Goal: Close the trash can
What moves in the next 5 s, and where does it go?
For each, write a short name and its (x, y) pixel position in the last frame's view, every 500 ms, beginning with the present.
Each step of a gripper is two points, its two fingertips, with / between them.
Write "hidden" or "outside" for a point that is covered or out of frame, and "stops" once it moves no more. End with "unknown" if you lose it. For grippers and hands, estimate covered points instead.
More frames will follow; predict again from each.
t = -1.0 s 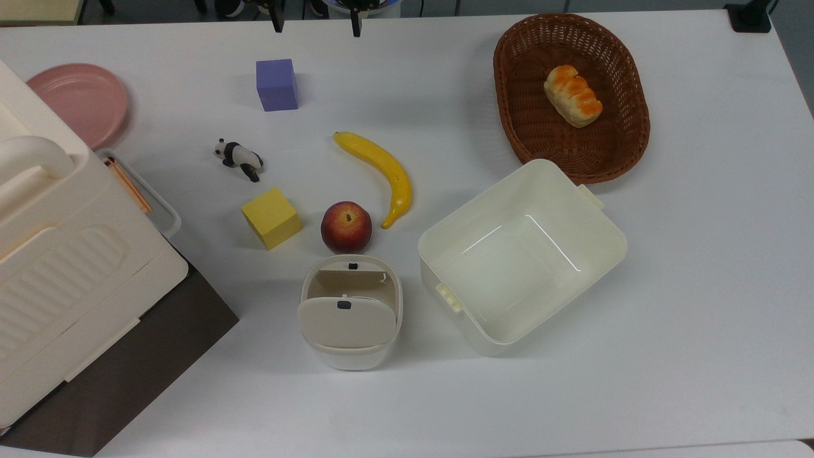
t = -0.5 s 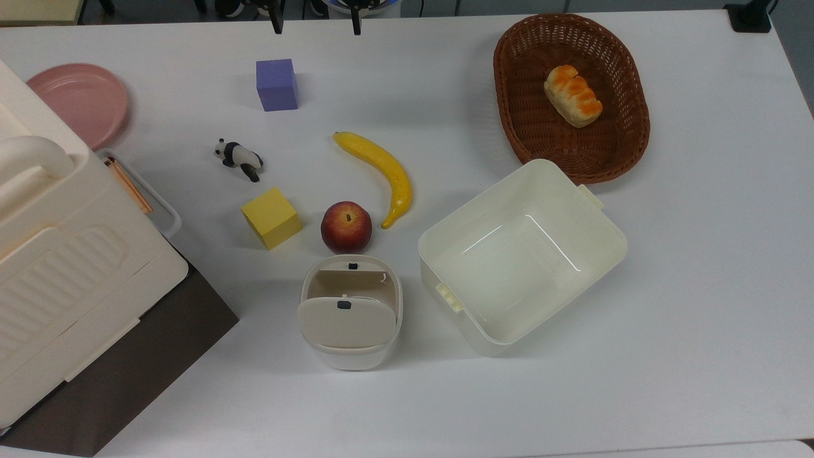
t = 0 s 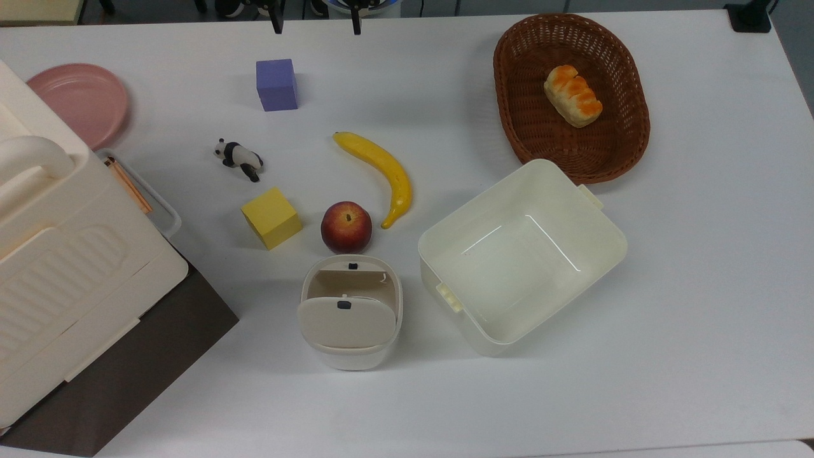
gripper: (284, 32)/(355, 33) (290, 35)/(349, 36) (323, 41)/(324, 41) (325, 73)/(326, 73) (307, 156)/(307, 156) (302, 205)/(303, 205) (296, 265)/(297, 265) (307, 294)/(308, 294) (320, 309)/(321, 309) (322, 314)/(323, 314) (327, 319)/(328, 319)

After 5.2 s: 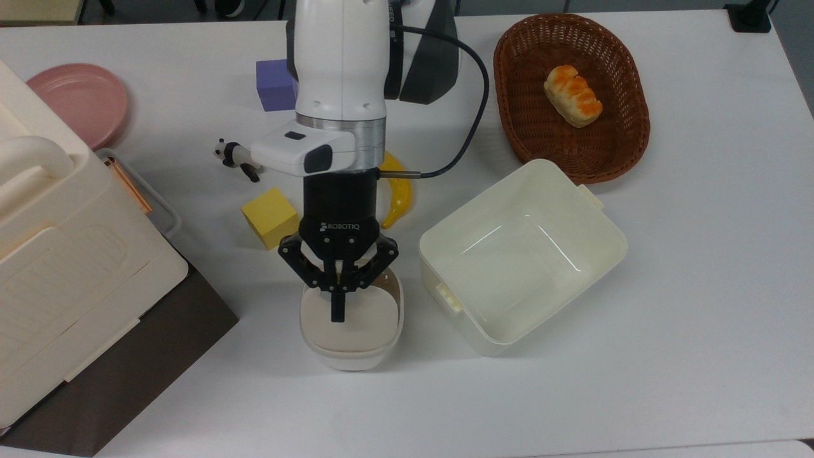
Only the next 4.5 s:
gripper: (338, 320)/(338, 320) (354, 318)/(355, 318) (347, 304)/(348, 304) (344, 298)/(345, 298) (345, 295)/(346, 295) (344, 292)/(345, 292) (334, 272)/(334, 272) (330, 132)/(335, 132) (296, 9)/(353, 11) (281, 17)/(356, 20)

